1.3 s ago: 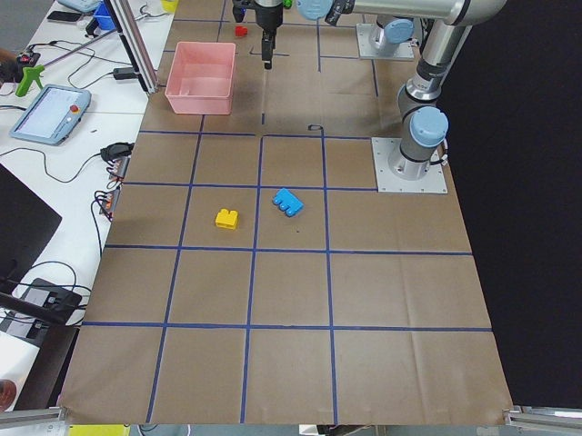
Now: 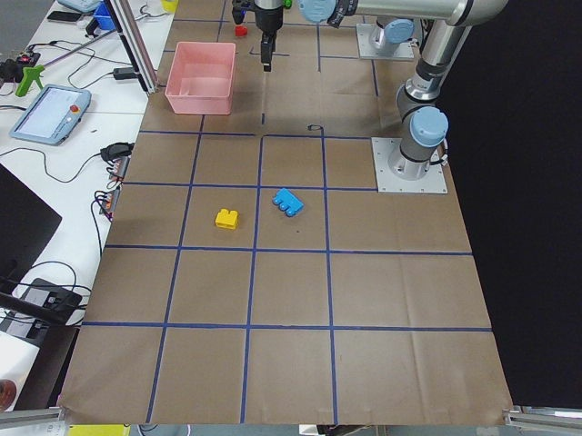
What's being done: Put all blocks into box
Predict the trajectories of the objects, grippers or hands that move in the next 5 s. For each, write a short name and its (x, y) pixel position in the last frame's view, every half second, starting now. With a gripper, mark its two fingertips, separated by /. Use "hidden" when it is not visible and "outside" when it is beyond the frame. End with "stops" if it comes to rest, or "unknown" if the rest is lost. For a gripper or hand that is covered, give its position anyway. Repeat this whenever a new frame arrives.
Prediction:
robot's left gripper: (268, 72)/(271, 53) (263, 110)/(265, 88) (275, 148)/(283, 124) (278, 147)/(300, 129) (277, 158)/(300, 143) (278, 170)/(300, 156) (273, 185)/(293, 171) (274, 202)/(293, 188) (281, 207)/(298, 193) stops
robot's right gripper: outside outside outside outside outside outside outside outside outside outside (284, 3)/outside

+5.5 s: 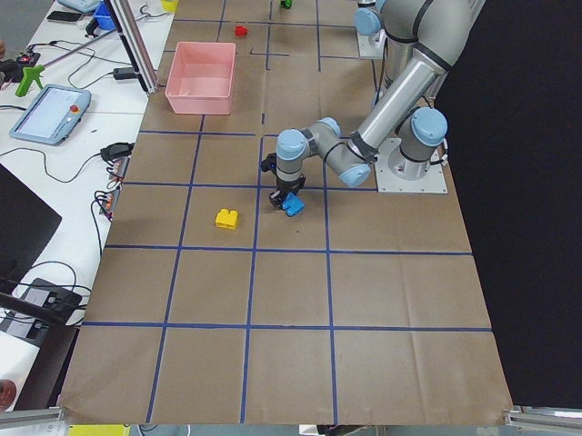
blue block: (289, 203) (283, 203) (250, 163) (218, 122) (198, 92) (201, 84) (205, 75) (209, 92) stops
green block: (286, 3) (286, 3) hidden hidden hidden hidden hidden hidden hidden (206, 42) (213, 60)
robot's left gripper: (281, 207)/(293, 198) (273, 208)/(286, 199) (245, 193)/(258, 182) (202, 143)/(212, 131) (186, 85)/(189, 72) (196, 68)/(197, 56) (200, 78)/(201, 67) (193, 73)/(194, 56) (180, 90)/(183, 71) (185, 140)/(193, 118) (215, 188)/(226, 165)
robot's right gripper: (284, 4)/outside (285, 6)/outside (287, 5)/outside outside outside outside outside outside (226, 13)/(229, 8) (210, 42)/(214, 39) (209, 53)/(212, 49)

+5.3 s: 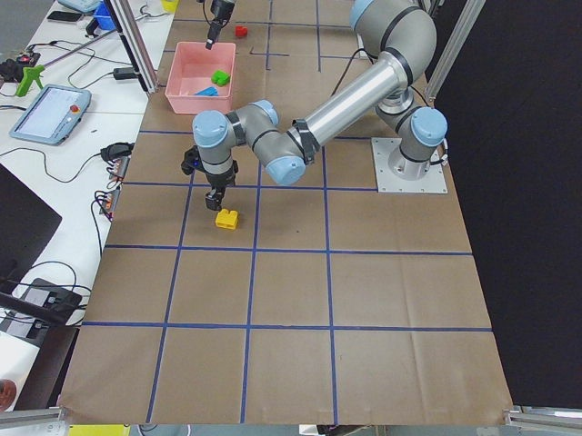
yellow block: (226, 219) (226, 219) (226, 219) (226, 219) (225, 218) (202, 171) (187, 131) (191, 106) (194, 82) (192, 80) (188, 89)
robot's left gripper: (220, 208)/(232, 185) (220, 220)/(231, 199) (222, 226)/(232, 205) (223, 228)/(232, 210) (221, 225)/(228, 211) (195, 188)/(203, 174) (183, 124)/(186, 110) (192, 76)/(191, 63) (195, 77)/(193, 65) (192, 81)/(189, 64) (185, 79)/(186, 61)
robot's right gripper: (209, 50)/(213, 45) (219, 20)/(220, 11) outside (230, 17)/(230, 4) (235, 32)/(235, 19) (244, 38)/(244, 27) (243, 37)/(243, 32) (239, 29)/(239, 25) (241, 11)/(240, 6) outside (241, 1)/outside

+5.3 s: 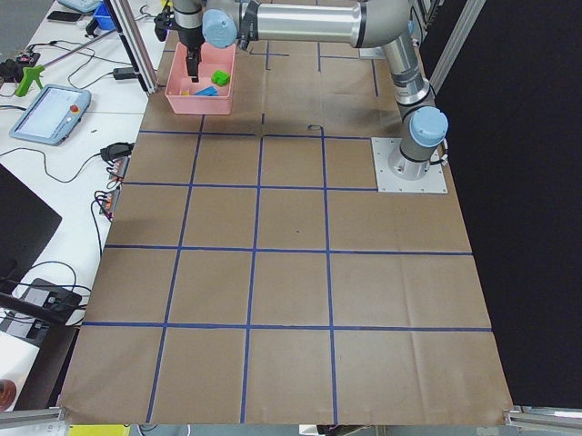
red block: hidden (207, 33) (206, 43) (204, 58) (202, 74) (201, 79) stops
robot's left gripper: (197, 82)/(199, 63) (239, 78)/(241, 59) (256, 70)/(258, 50) stops
robot's right gripper: (234, 7)/(236, 4) (218, 32)/(220, 30) (202, 48)/(204, 45) (196, 47)/(202, 40) (196, 46)/(202, 40) (201, 31)/(205, 24) (225, 3)/outside outside outside (284, 0)/outside outside

